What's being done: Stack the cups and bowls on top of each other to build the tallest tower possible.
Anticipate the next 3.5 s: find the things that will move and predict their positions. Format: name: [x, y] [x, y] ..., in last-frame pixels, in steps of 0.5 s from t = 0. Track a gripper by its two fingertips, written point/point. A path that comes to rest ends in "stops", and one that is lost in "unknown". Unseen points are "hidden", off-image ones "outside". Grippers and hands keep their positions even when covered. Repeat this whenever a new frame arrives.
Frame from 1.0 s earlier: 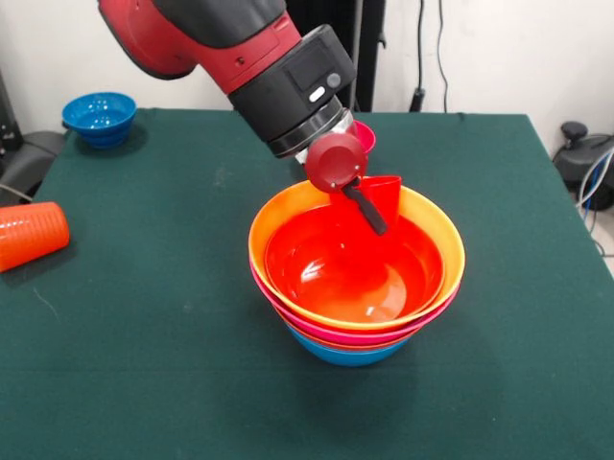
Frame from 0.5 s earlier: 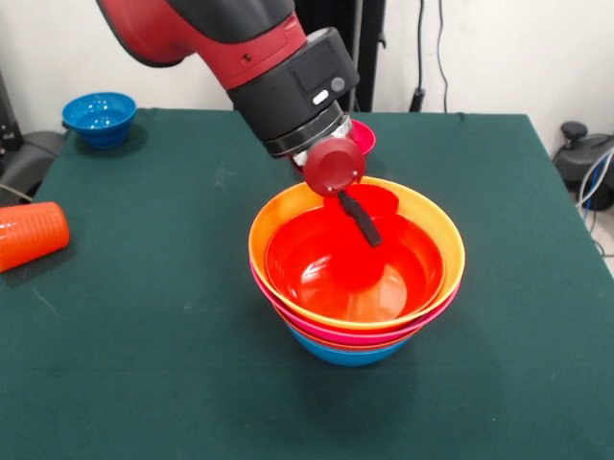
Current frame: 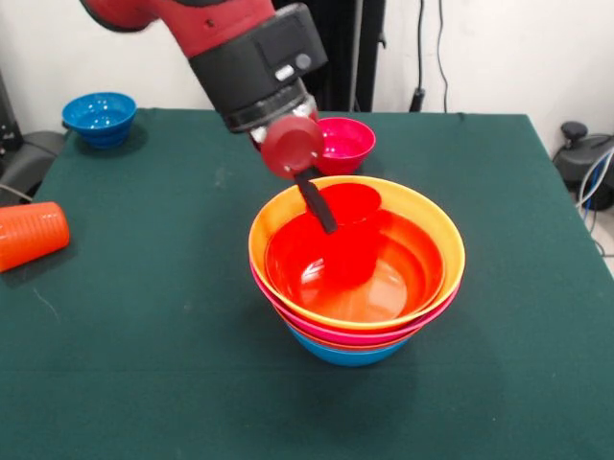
gripper: [328, 228]/[318, 215] [279, 162]/[270, 150] [213, 82]/[207, 75] [181, 5]/[177, 2] outside outside outside outside

